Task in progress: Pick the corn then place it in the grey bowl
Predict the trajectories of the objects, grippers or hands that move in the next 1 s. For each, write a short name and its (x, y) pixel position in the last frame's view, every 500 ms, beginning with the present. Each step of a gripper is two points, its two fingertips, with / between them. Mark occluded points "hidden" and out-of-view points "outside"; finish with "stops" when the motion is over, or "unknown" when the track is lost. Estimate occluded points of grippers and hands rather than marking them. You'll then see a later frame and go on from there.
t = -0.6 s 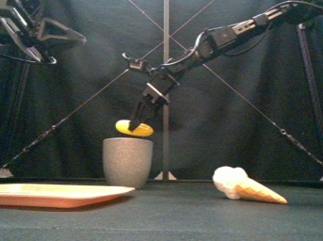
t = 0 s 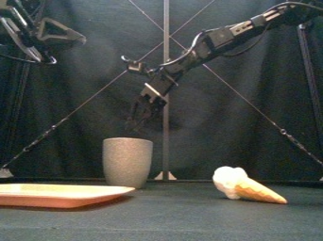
right gripper: (127, 128)/(135, 131) (166, 80)/(171, 85) (225, 34)/(222, 49)

